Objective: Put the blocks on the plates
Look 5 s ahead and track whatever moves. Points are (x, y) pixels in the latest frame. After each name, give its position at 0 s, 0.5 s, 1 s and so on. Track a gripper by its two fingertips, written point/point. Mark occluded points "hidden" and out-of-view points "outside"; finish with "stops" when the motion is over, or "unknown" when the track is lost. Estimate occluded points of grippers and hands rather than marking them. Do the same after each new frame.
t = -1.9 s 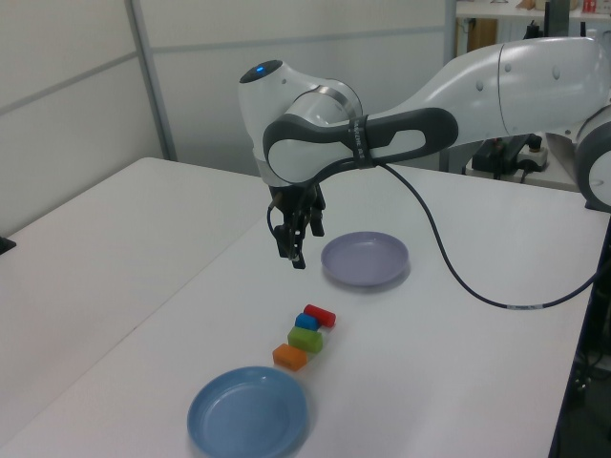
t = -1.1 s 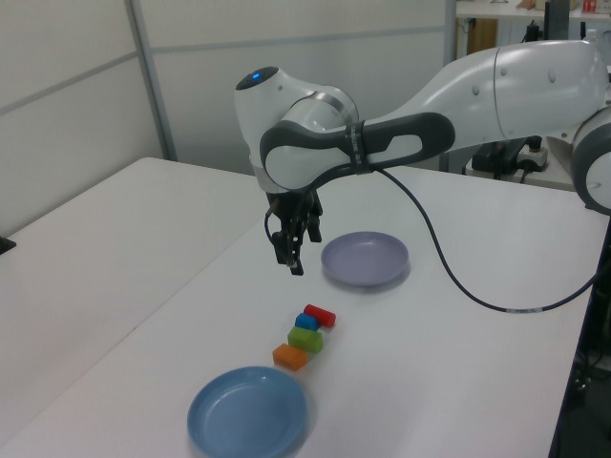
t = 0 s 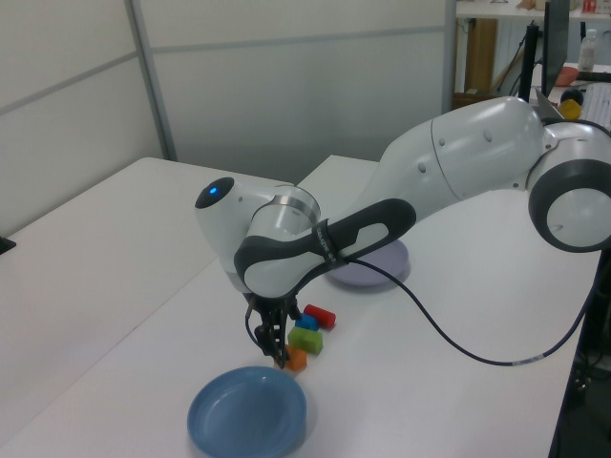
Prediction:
orange block: (289, 357) (289, 357) (289, 357) (290, 355) (284, 343) (265, 360) (255, 386) (252, 394) stops
red cylinder block: (320, 316) (320, 316) (320, 316) (329, 306) (341, 294) (344, 293) hidden hidden (343, 294) stops
gripper: (297, 320)/(286, 357) (297, 325)/(286, 362) (295, 339)/(288, 368) (294, 347)/(290, 361) (289, 338)/(285, 352) (268, 348)/(265, 364) (261, 379)/(259, 396) (252, 378)/(247, 403) (289, 311)/(275, 351) (312, 317)/(300, 356) (323, 325)/(315, 358)

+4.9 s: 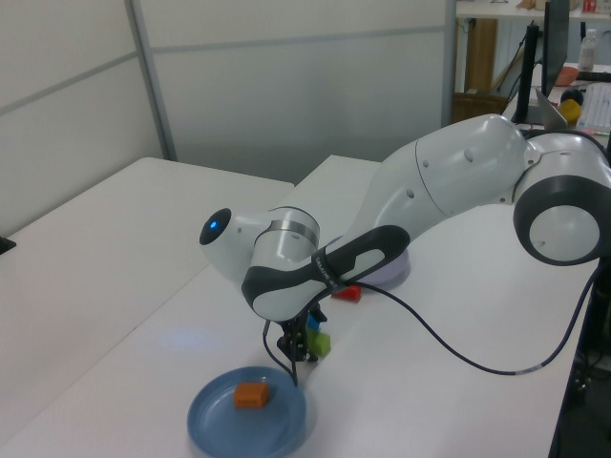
green block: (313, 341) (311, 338) (295, 347) (274, 359) (258, 377) (253, 397) (252, 412) stops
blue plate: (247, 414) (247, 414) (247, 414) (241, 426) stops
gripper: (323, 322)/(314, 359) (320, 334)/(316, 350) (305, 338)/(302, 352) (279, 362)/(277, 377) (265, 361)/(262, 376) (264, 392)/(264, 409) (259, 409)/(259, 428) (252, 363)/(246, 407) (295, 287)/(281, 324) (342, 268)/(327, 300) (355, 279)/(342, 311)

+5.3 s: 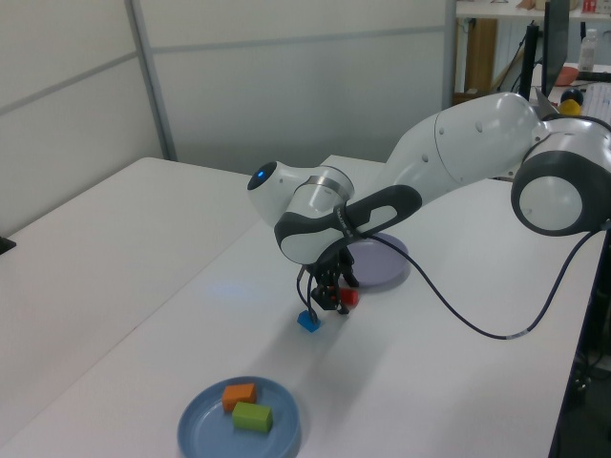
red cylinder block: (343, 295) (341, 296) (339, 274) (342, 259) (347, 262) (354, 259) (357, 257) (367, 250) (375, 245) stops
gripper: (355, 286)/(346, 312) (353, 296)/(349, 308) (347, 281)/(343, 293) (362, 245)/(356, 256) (359, 261)/(354, 271) (354, 234)/(340, 257) (314, 282)/(295, 310) (306, 297)/(276, 323) (323, 304)/(295, 332) (320, 314)/(304, 331) (316, 312)/(305, 323)

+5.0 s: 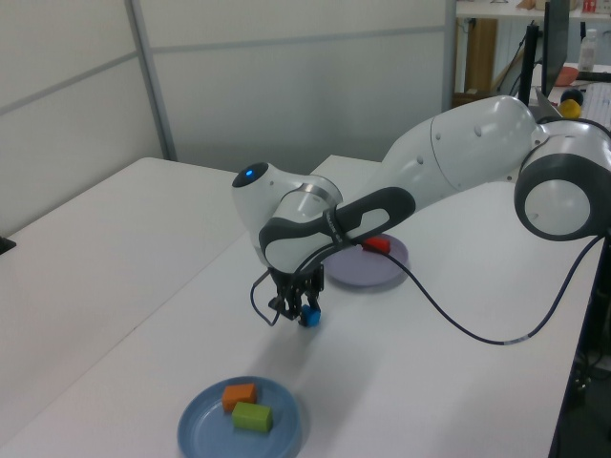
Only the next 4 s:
small blue block: (309, 315) (330, 270) (346, 266) (349, 270) stops
gripper: (316, 312)/(305, 323) (339, 267)/(326, 276) (357, 260)/(345, 269) (373, 244)/(346, 264) (330, 220)/(300, 242) (313, 221)/(282, 247) (312, 231)/(282, 256) (307, 236)/(278, 262) (307, 236)/(278, 263)

